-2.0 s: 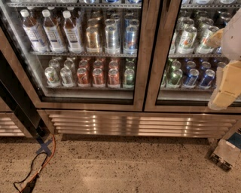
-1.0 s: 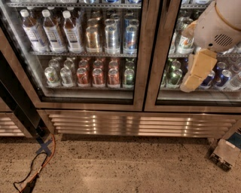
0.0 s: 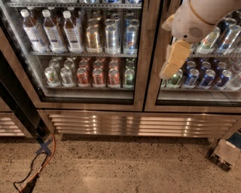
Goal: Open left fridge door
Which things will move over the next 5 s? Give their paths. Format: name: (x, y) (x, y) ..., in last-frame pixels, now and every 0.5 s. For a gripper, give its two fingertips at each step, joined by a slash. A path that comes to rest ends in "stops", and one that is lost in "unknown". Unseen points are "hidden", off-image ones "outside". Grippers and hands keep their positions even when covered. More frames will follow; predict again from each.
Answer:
robot gripper with yellow fingers: (163, 77)/(163, 26) (157, 73)/(155, 24) (157, 73)/(157, 23) (157, 64)/(159, 11) (158, 60)/(162, 6) (154, 63)/(163, 13) (149, 60)/(162, 10) (145, 55)/(161, 5) (144, 55)/(161, 5) (143, 52)/(159, 3) (142, 51)/(158, 3)

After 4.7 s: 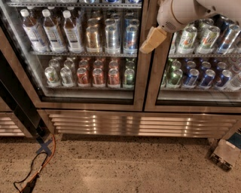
robot gripper with yellow fingers: (142, 51)/(158, 3) (142, 51)/(158, 3) (142, 52)/(157, 5) (141, 50)/(158, 3) (139, 48)/(156, 2) (138, 48)/(155, 3) (137, 49)/(154, 5) (137, 49)/(154, 4) (137, 45)/(153, 6) (137, 39)/(151, 9) (138, 34)/(149, 12)

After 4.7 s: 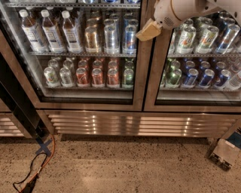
robot gripper with yellow fingers: (137, 37)/(151, 9) (139, 32)/(149, 13) (141, 28)/(147, 16) (142, 24)/(146, 18) (143, 22)/(147, 16) (145, 20)/(149, 14) (145, 20)/(149, 14) (146, 18)/(150, 13) (146, 18)/(150, 12) stops

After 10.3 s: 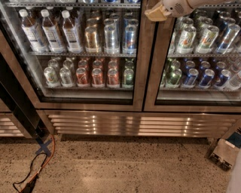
robot gripper with yellow fingers: (145, 13)/(149, 8) (145, 13)/(149, 8) (145, 14)/(149, 9) (145, 15)/(149, 10) (145, 16)/(149, 11) (145, 18)/(148, 13) (144, 20)/(148, 14) (145, 19)/(148, 13) (154, 15)/(157, 10) (168, 11)/(170, 5) (170, 23)/(175, 1)

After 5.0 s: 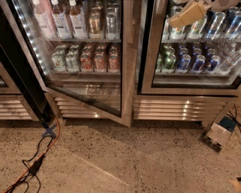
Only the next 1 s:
robot gripper with yellow fingers: (170, 23)/(175, 1) (173, 35)/(184, 0) (171, 37)/(186, 0)

